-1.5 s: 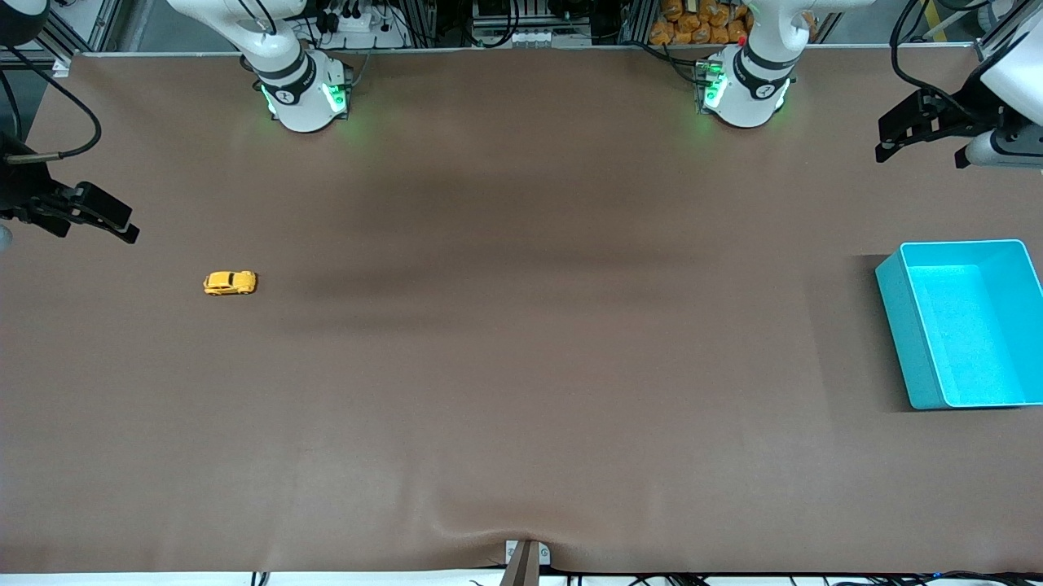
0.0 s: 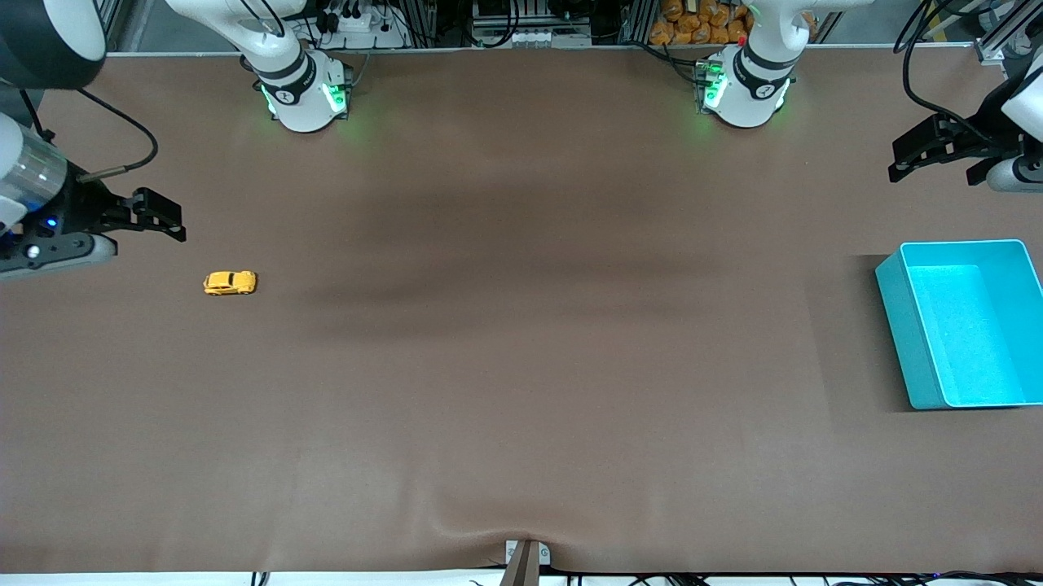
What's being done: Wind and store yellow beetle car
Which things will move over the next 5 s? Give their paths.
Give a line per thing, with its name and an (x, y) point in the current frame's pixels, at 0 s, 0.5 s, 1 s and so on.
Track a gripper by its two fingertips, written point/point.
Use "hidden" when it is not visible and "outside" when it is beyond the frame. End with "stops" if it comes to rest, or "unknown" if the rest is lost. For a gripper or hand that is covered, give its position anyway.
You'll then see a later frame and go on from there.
robot's right gripper: (117, 249)/(180, 234) (123, 267)/(178, 235) (141, 293)/(181, 251) (162, 318)/(186, 271) (176, 319)/(188, 272) (191, 317)/(201, 273) (208, 308)/(219, 267) (207, 303)/(216, 262) (215, 300)/(225, 261) (222, 297)/(229, 266) (225, 292)/(229, 274)

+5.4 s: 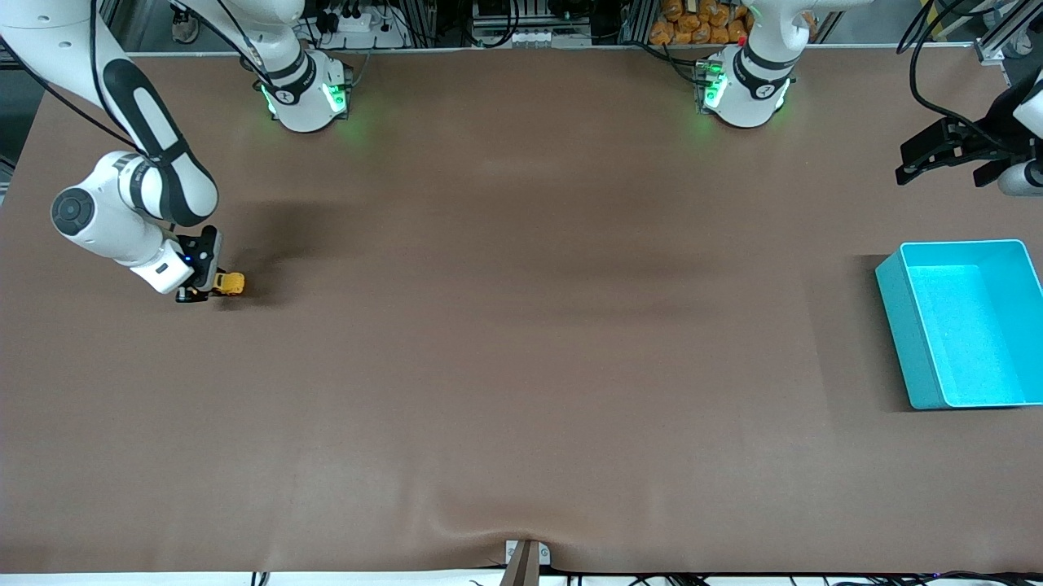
yellow toy beetle car: (218, 283) (202, 283) (191, 282) (185, 282) (177, 282) (179, 280) (213, 280) (317, 281) (444, 283) (522, 283) (539, 283)
robot's right gripper: (215, 292)/(218, 274) (198, 292)/(201, 274) (186, 291)/(190, 273) (181, 291)/(185, 273) (171, 289)/(175, 272) (172, 289)/(176, 269) (167, 295)/(170, 255) (155, 307)/(158, 264) (147, 326)/(156, 280) (154, 336)/(172, 288) (170, 333)/(202, 288)

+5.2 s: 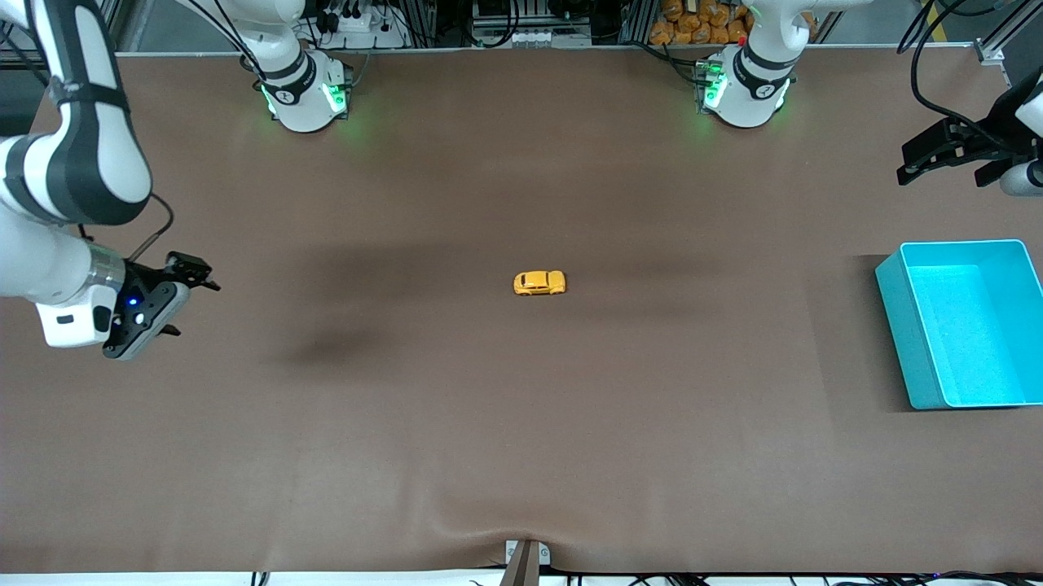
robot's left gripper: (903, 179)/(974, 179) (910, 181)/(981, 180) (900, 193)/(970, 193) (899, 197)/(969, 198) (892, 204)/(961, 205) (885, 222)/(952, 223) (781, 257)/(835, 244) (611, 263)/(660, 243) (541, 253)/(583, 228) (526, 255)/(555, 222) (522, 271)/(532, 232)
robot's right gripper: (178, 327)/(216, 287) (174, 285)/(227, 266) (112, 252)/(171, 249) (66, 238)/(126, 240) (43, 236)/(104, 240) (29, 236)/(92, 241) stops

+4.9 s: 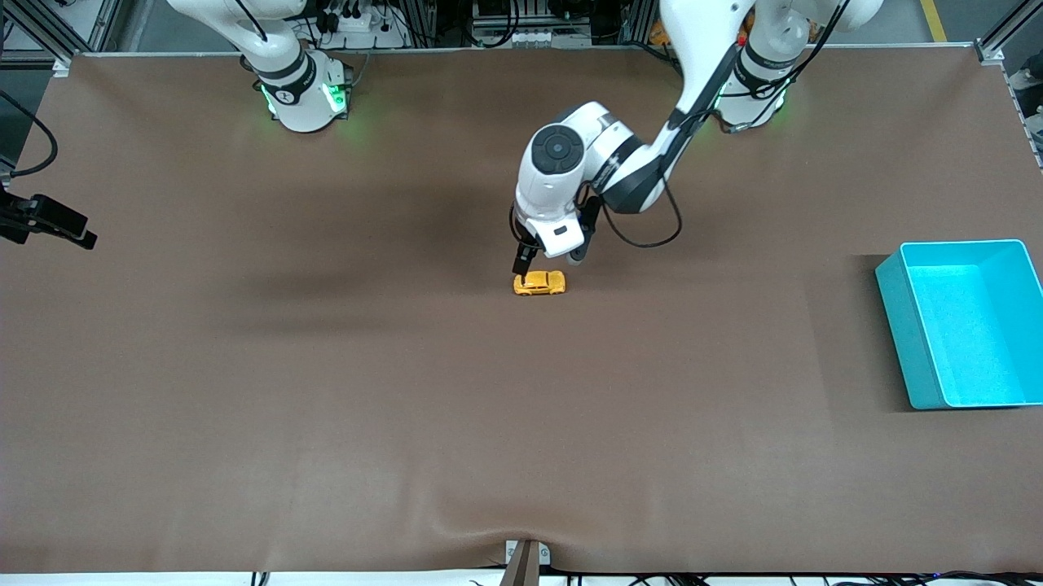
yellow toy beetle car: (539, 283) (539, 283) (539, 283) (539, 286) (548, 297) (594, 312) (709, 339) (826, 356) (920, 344) (984, 324) (980, 325)
robot's left gripper: (522, 266)/(536, 228) (525, 288)/(528, 251) (527, 302)/(530, 264) (535, 308)/(539, 273) (538, 302)/(540, 285) (587, 319)/(592, 299) (706, 351)/(709, 329) (826, 369)/(831, 346) (924, 356)/(933, 335) (981, 331)/(996, 316) (970, 328)/(991, 318)
robot's right gripper: (27, 237)/(90, 242) (27, 237)/(90, 242) (28, 238)/(90, 242) (37, 239)/(99, 242) (35, 237)/(98, 241) (41, 244)/(102, 249) (51, 251)/(113, 254) (48, 253)/(112, 254) (32, 252)/(99, 253) stops

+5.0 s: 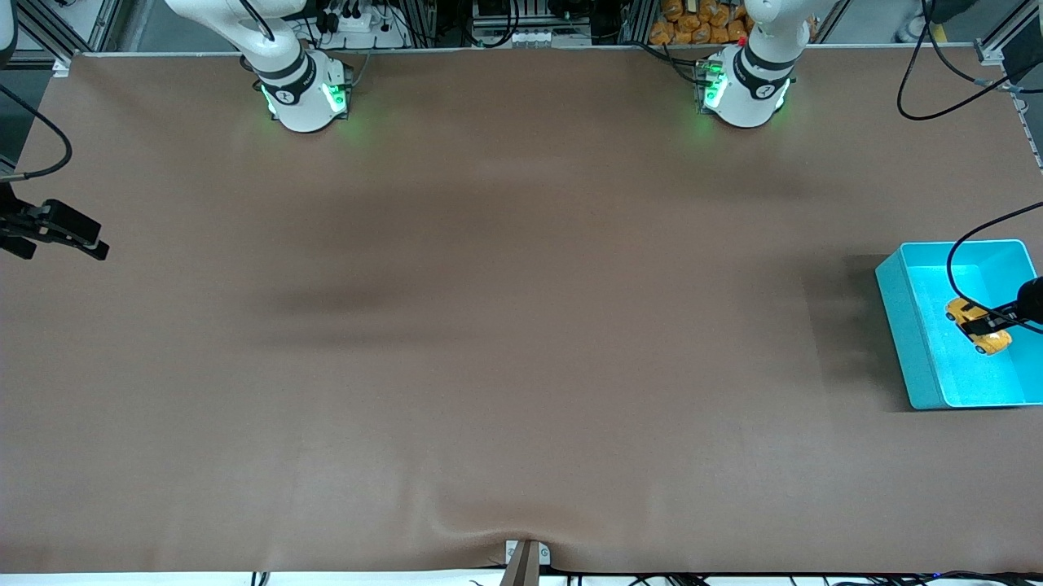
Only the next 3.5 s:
yellow toy beetle car: (979, 326) (981, 324) (972, 328) (950, 335) stops
robot's left gripper: (970, 329)/(991, 319) (970, 320)/(993, 316) (961, 327)/(982, 326) (957, 333)/(984, 332) (969, 330)/(1022, 332) (902, 312)/(961, 309) (888, 223)/(958, 221) (875, 194)/(946, 194)

